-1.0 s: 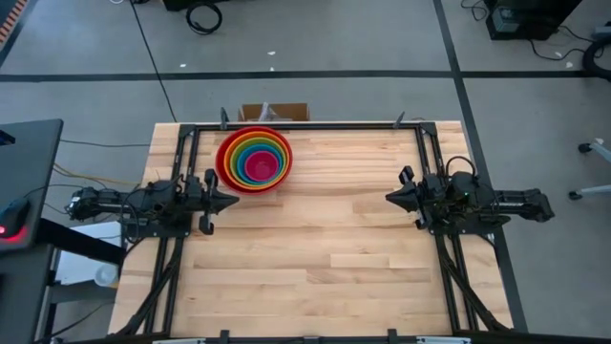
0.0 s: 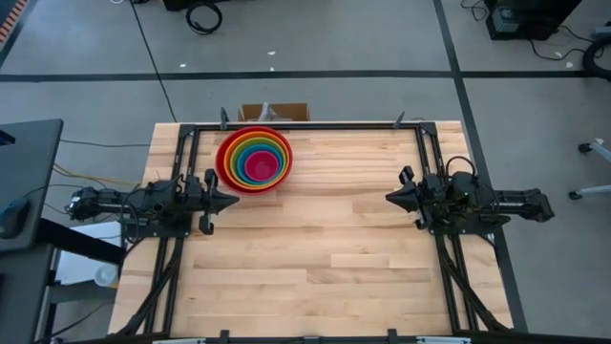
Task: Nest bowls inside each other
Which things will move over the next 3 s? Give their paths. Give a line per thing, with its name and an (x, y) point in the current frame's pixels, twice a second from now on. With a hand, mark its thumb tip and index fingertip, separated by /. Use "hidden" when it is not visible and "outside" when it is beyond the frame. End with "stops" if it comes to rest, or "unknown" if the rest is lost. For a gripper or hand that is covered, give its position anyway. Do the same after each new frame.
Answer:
human hand: outside outside outside (0, 222)/(5, 213) (0, 211)/(8, 203) stops

